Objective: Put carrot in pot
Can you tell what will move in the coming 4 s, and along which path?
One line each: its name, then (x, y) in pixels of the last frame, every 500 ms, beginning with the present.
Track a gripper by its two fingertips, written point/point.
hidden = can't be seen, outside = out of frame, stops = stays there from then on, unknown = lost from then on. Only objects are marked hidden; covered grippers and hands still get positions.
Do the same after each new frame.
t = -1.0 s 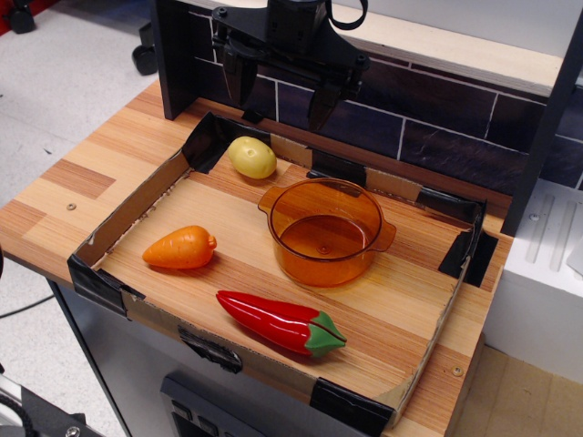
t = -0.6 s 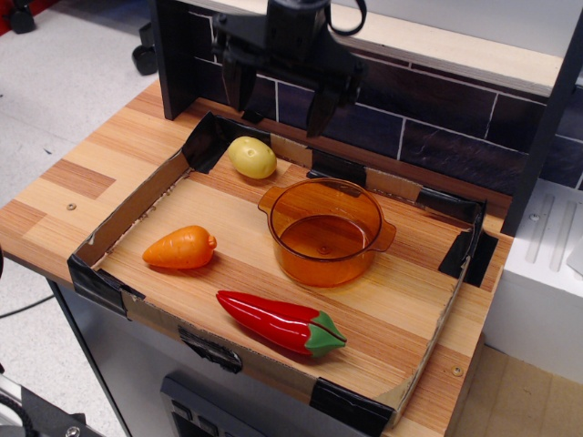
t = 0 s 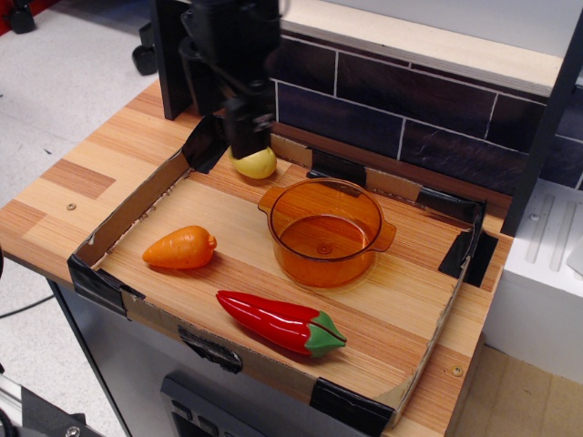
orange toy carrot: (181, 249) (181, 249) (181, 249) (184, 239) (191, 192) (281, 180) (332, 237) (336, 244) (333, 251)
black robot gripper: (208, 116)/(246, 157) (201, 167)/(194, 221) (200, 221)/(183, 278) (195, 234)/(189, 272) (200, 187)/(200, 224) (288, 173)/(295, 209) (334, 192)/(334, 231) (321, 149)/(326, 198) (291, 64)/(302, 113)

